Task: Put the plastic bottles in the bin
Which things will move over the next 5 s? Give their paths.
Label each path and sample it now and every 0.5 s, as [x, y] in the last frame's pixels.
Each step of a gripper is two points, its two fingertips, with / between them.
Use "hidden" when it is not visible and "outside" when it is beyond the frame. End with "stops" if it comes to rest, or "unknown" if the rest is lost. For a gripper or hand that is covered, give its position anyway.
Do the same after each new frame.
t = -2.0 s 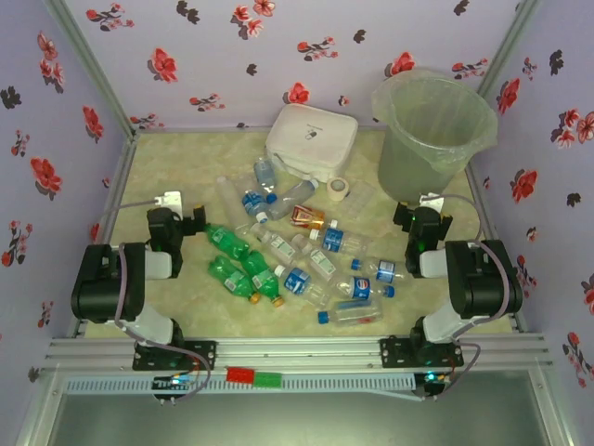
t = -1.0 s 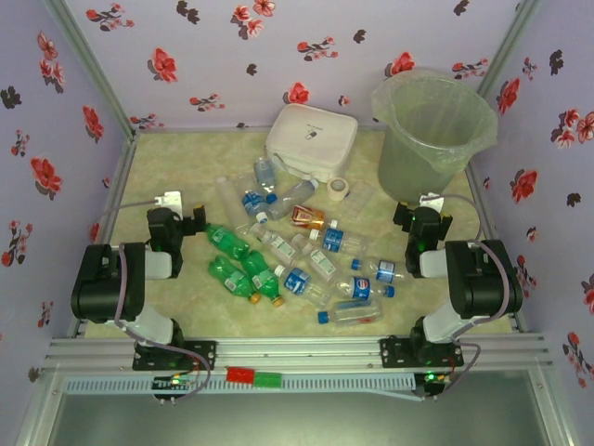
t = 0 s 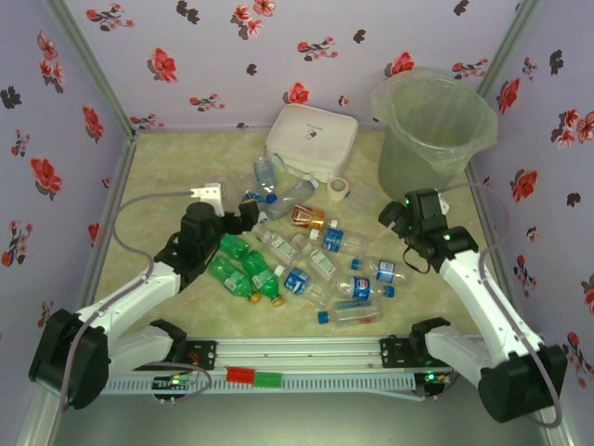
small water bottle with blue cap: [381, 270] [381, 270] [380, 269] [381, 250] [381, 231] [408, 144] [426, 124] [431, 125] hidden hidden hidden
robot's left gripper: [221, 202]/[252, 201] [251, 212]/[281, 215] [250, 216]/[279, 218] [245, 213]/[275, 214] [236, 208]/[267, 207] [211, 205]/[241, 198] [211, 210]/[240, 202] [210, 213]/[240, 205] [212, 209]/[241, 201] stops
robot's right gripper: [391, 215]/[419, 236] [388, 253]/[404, 284] [384, 249]/[394, 279] [387, 259]/[393, 279] [385, 217]/[392, 232] [404, 114]/[419, 124] [434, 86]/[451, 94] [419, 103]/[447, 115] [414, 82]/[450, 98] [354, 185]/[385, 198] [339, 211]/[355, 238]

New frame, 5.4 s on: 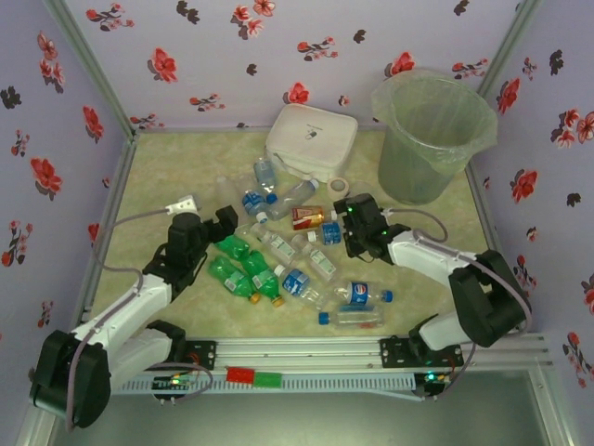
blue-label bottle with white cap: [339, 233] [338, 232] [341, 236] [355, 206] [396, 160] [444, 111] hidden hidden hidden hidden hidden
robot's left gripper: [200, 219]/[228, 208] [194, 227]/[222, 215] [192, 226]/[219, 213] [193, 226]/[220, 213] [213, 217]/[239, 207] [241, 206]/[268, 202] [233, 208]/[262, 205] [221, 208]/[252, 203] [218, 210]/[249, 204] [221, 213]/[250, 209] [222, 219]/[247, 215]
robot's right gripper: [339, 209]/[348, 239] [339, 218]/[345, 247] [341, 226]/[347, 246] [356, 201]/[363, 217] [383, 118]/[400, 127] [440, 86]/[461, 93] [428, 112]/[449, 119] [422, 89]/[459, 102] [346, 140]/[382, 144] [324, 190]/[355, 192] [317, 192]/[348, 194]

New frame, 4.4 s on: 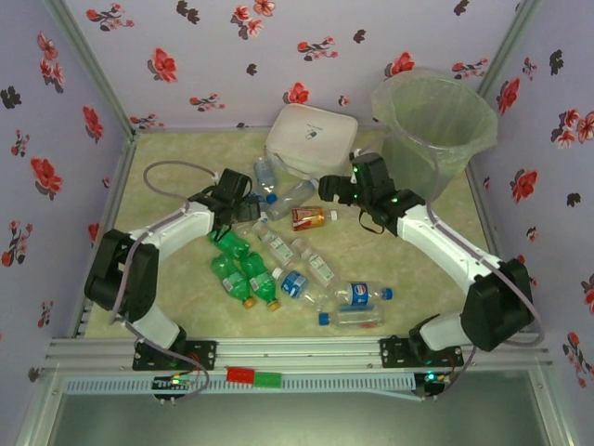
tall clear unlabeled bottle: [232, 204] [231, 204] [230, 204] [223, 188] [228, 173] [252, 174] [276, 175] [285, 174] [308, 159] [359, 136] [397, 130]
robot's left gripper: [220, 212]/[251, 207] [222, 218]/[248, 214] [222, 215]/[240, 211] [217, 208]/[233, 205] [228, 188]/[243, 187] [258, 190]/[272, 193] [267, 192]/[281, 196] [271, 193]/[285, 198] [240, 188]/[272, 191] [208, 210]/[238, 200] [208, 211]/[238, 201]
robot's right gripper: [326, 184]/[358, 186] [317, 192]/[348, 194] [317, 192]/[347, 194] [314, 191]/[344, 193] [294, 172]/[319, 175] [272, 164]/[290, 171] [269, 162]/[285, 168] [271, 165]/[281, 169] [295, 144]/[307, 148] [405, 65]/[423, 73] [432, 87]/[453, 91]

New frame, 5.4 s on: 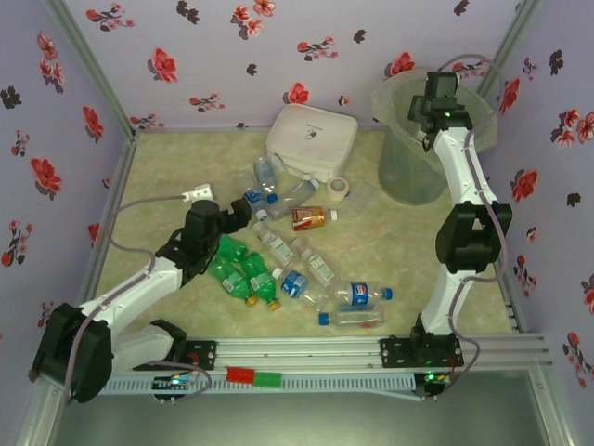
tall clear unlabeled bottle: [428, 125] hidden hidden [420, 160] [420, 160] [420, 160] [420, 160] [420, 160] [420, 160] [420, 160] hidden
green bottle with yellow cap: [232, 281] [232, 281] [232, 281] [232, 281] [232, 281] [228, 284] [219, 262] [221, 230] [258, 198] [283, 194] [318, 159]
robot's left gripper: [211, 210]/[241, 201] [208, 211]/[239, 202] [194, 224]/[227, 214] [188, 253]/[220, 239] [212, 286]/[240, 267] [219, 298]/[242, 282] [216, 295]/[232, 284] [212, 233]/[230, 228] [258, 198]/[274, 202] [281, 206]/[293, 212] [281, 206]/[295, 213]
robot's right gripper: [422, 108]/[449, 113] [418, 88]/[455, 97] [326, 137]/[363, 134] [287, 197]/[318, 193] [289, 202]/[320, 198] [291, 204]/[322, 201] [291, 203]/[322, 201] [288, 197]/[319, 195] [281, 185]/[305, 182] [273, 185]/[289, 180] [273, 184]/[282, 182]

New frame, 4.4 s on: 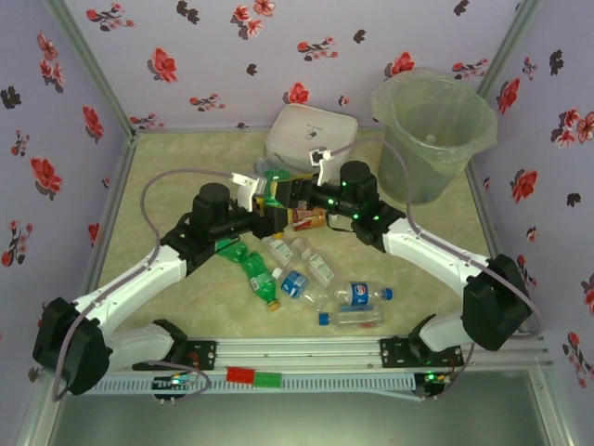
green bottle with yellow cap: [277, 202] [311, 166] [346, 130] [383, 100] [425, 103] [421, 130] [416, 143] [414, 146] stops
robot's left gripper: [279, 205]/[291, 211] [282, 207]/[294, 212] [276, 201]/[298, 211] [223, 217]/[246, 206] [208, 228]/[230, 214] [206, 233]/[229, 218] [198, 227]/[221, 211] [187, 222]/[210, 205] [169, 232]/[189, 210] [173, 239]/[191, 216] [173, 242]/[192, 219]
robot's right gripper: [274, 185]/[291, 180] [273, 185]/[282, 182] [309, 160]/[321, 160] [388, 66]/[406, 69] [428, 85]/[447, 90] [415, 104]/[444, 112] [418, 89]/[448, 98] [335, 148]/[371, 144] [263, 219]/[293, 210] [241, 262]/[267, 249] [244, 269]/[266, 258]

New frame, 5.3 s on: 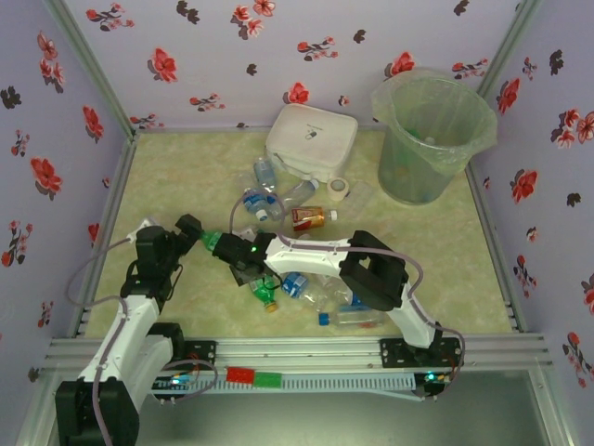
green bottle with yellow cap: [259, 282] [259, 282] [259, 278] [322, 197] [384, 115] [412, 96] [416, 117] [420, 138] stops
robot's left gripper: [174, 244]/[192, 220] [174, 244]/[191, 221] [174, 245]/[191, 222] [181, 228]/[198, 207] [221, 207]/[246, 197] [241, 216]/[270, 215] [232, 213]/[263, 213] [224, 213]/[256, 211] [214, 234]/[244, 224] [207, 265]/[233, 246] [210, 273]/[234, 252]
robot's right gripper: [245, 272]/[266, 262] [246, 271]/[266, 262] [249, 265]/[267, 257] [261, 178]/[278, 178] [365, 76]/[385, 78] [428, 81]/[450, 85] [418, 104]/[447, 110] [413, 95]/[452, 104] [329, 161]/[364, 159] [311, 187]/[343, 186] [308, 192]/[339, 190]

